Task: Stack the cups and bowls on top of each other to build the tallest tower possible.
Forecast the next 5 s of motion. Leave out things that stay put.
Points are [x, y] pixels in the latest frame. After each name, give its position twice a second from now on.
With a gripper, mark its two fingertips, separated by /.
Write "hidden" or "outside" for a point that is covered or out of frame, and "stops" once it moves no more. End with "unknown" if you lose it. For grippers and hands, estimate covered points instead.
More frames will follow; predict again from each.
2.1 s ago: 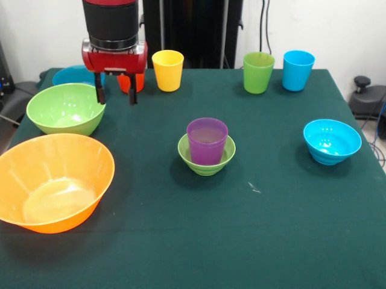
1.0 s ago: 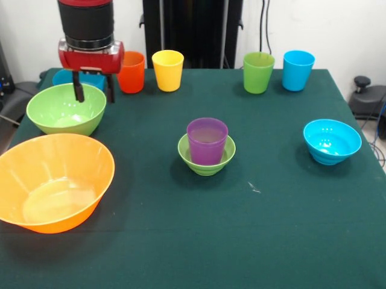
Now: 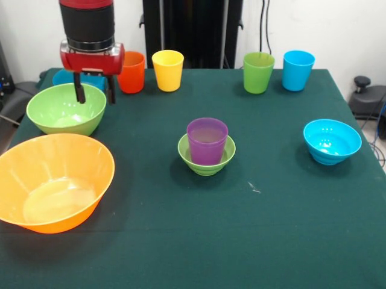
large green bowl: [66, 110] [66, 110] [66, 110] [66, 110] [66, 110] [66, 110] [66, 110] [65, 110] [62, 111] [60, 111] [57, 111]
gripper: [110, 104]/[88, 103] [134, 118]/[113, 118] [143, 124]/[123, 125] [130, 113]/[110, 113] [121, 101]/[100, 100] [127, 101]/[106, 100] [132, 104]/[112, 104] [128, 104]/[109, 104] [126, 103]/[107, 103] [122, 102]/[102, 102] [120, 102]/[101, 102]

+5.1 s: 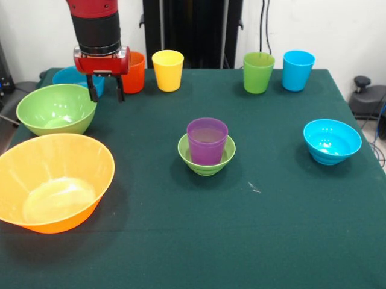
gripper: [120, 102]/[101, 102] [119, 102]/[100, 101] [116, 99]/[95, 99] [115, 100]/[95, 99] [111, 102]/[92, 102] [113, 105]/[94, 105] [115, 110]/[96, 109] [113, 112]/[94, 111] [108, 112]/[89, 112] [97, 112]/[78, 111] [97, 117]/[77, 117]

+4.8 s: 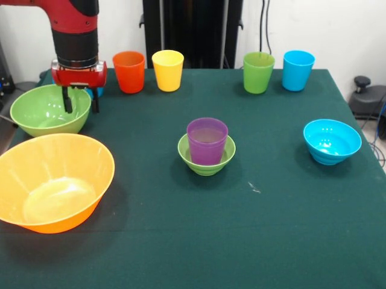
large green bowl: [51, 111] [57, 110] [52, 110] [46, 109] [40, 97] [35, 76] [48, 66] [88, 68] [117, 68] [114, 75] [113, 98]
gripper: [95, 114]/[75, 113] [106, 121]/[87, 122] [91, 117]/[90, 117] [86, 115]/[85, 115] [79, 98]/[79, 98] [70, 78]/[70, 78] [86, 70]/[86, 70] [132, 72]/[132, 72] [160, 72]/[160, 72] [151, 77]/[151, 77] [156, 82]/[138, 80]

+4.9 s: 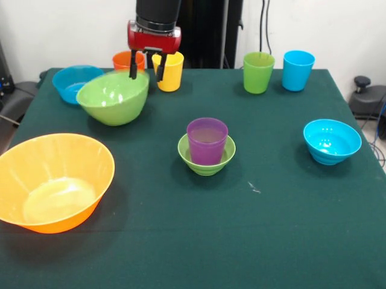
gripper: [155, 81]/[141, 80] [155, 84]/[137, 82] [142, 76]/[123, 73] [109, 56]/[89, 52] [108, 62]/[88, 58] [110, 70]/[90, 68] [105, 75]/[86, 74] [106, 77]/[87, 77] [110, 78]/[91, 78] [114, 67]/[95, 67] [114, 27]/[92, 25]

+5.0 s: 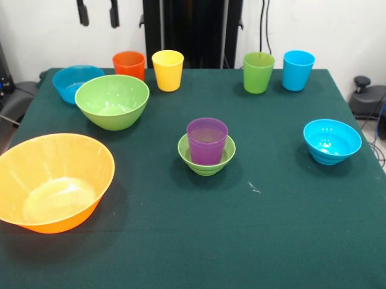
gripper: [114, 27]/[92, 25] [191, 32]/[168, 31] [241, 35]/[219, 34] [223, 42]/[201, 39] [239, 60]/[218, 56] [249, 75]/[229, 71] [248, 76]/[229, 71] [281, 73]/[261, 68] [315, 70]/[294, 65] [322, 92]/[300, 87] [309, 120]/[288, 114]

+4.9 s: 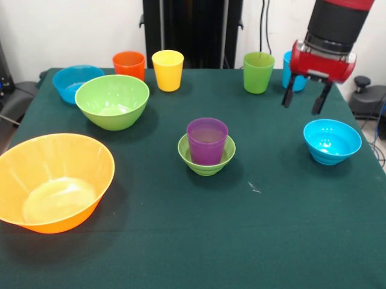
gripper: [314, 112]/[292, 106] [305, 125]/[284, 119] [327, 120]/[305, 114] [333, 127]/[312, 121] [294, 143]/[274, 135] [273, 147]/[253, 139] [288, 141]/[267, 134] [310, 135]/[288, 129] [311, 141]/[289, 137] [325, 116]/[304, 114] [343, 95]/[324, 94]

